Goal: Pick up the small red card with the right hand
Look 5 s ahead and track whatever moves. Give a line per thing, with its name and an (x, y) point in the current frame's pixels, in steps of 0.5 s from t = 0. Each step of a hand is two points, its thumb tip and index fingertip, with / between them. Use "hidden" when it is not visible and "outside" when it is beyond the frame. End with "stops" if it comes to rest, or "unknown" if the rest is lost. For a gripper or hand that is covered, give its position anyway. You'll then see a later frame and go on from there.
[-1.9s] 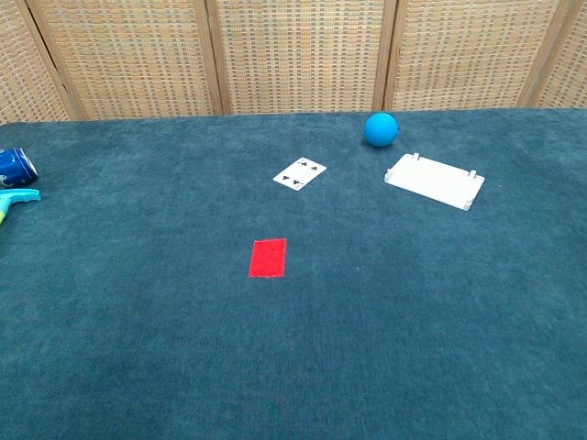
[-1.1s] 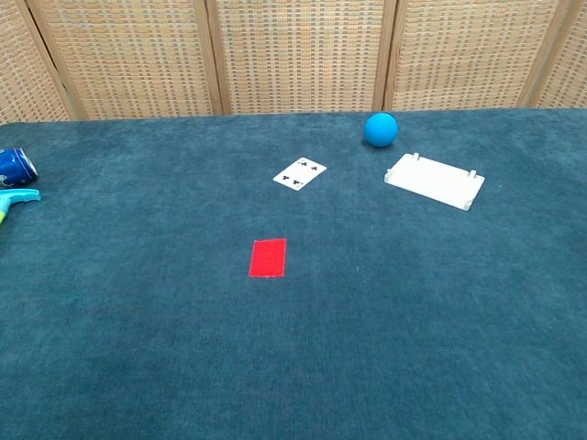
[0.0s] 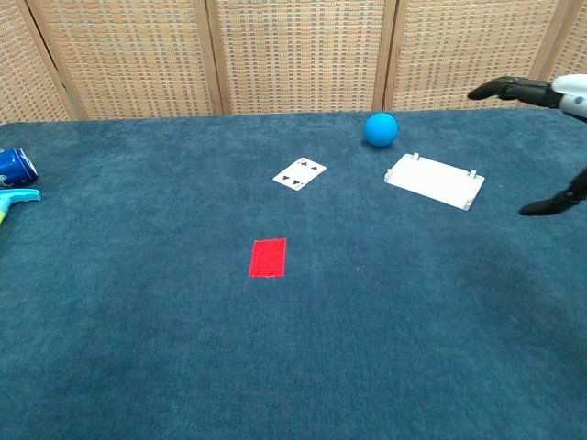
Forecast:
right robot hand: (521, 212)/(470, 96) (396, 238)/(360, 128) (316, 266)/(289, 161) (295, 273)/(272, 175) (282, 277)/(262, 183) (277, 283)/(260, 192) (270, 279)/(256, 191) (272, 241)/(257, 169) (282, 244)/(263, 176) (282, 268)/(262, 199) (277, 278)/(260, 212)

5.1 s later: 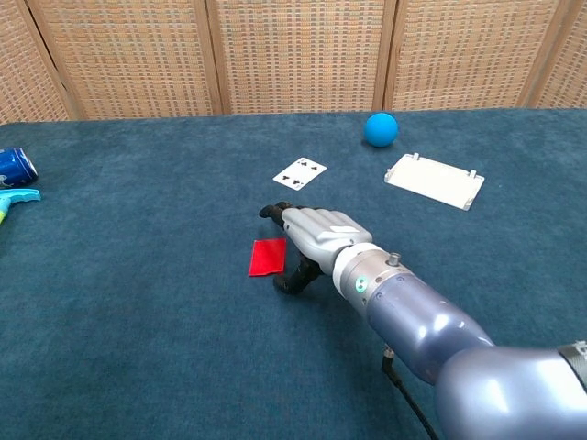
small red card: (268, 257) (268, 256) (268, 256) (268, 255) (268, 254) (269, 252) (269, 252) (269, 250) (269, 250) (269, 242) (276, 216)
right robot hand: (276, 279)/(260, 214) (268, 273)/(254, 206) (268, 271)/(263, 244) (270, 270)/(270, 253) (271, 268)/(272, 257) (273, 264)/(274, 254) (273, 266)/(276, 258) (274, 260)/(276, 253) (275, 258)/(277, 252) (276, 244)/(279, 236) (285, 211)/(287, 203)

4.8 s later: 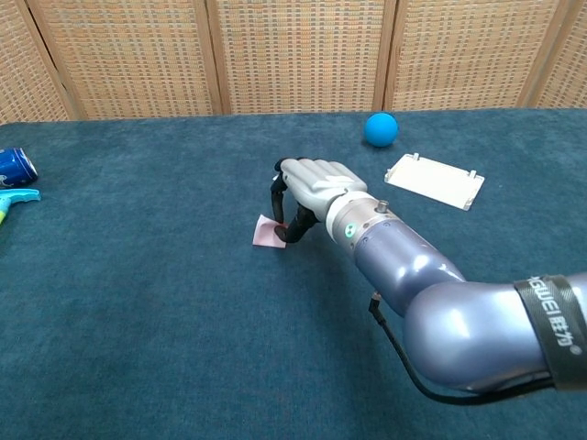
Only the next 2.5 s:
small red card: (270, 233) (289, 183) (323, 152) (410, 141) (449, 145) (550, 171)
right robot hand: (278, 228)/(280, 221) (299, 175)/(301, 168) (337, 146)/(339, 139) (432, 137)/(437, 128) (475, 138)/(482, 126) (581, 170)/(585, 150)

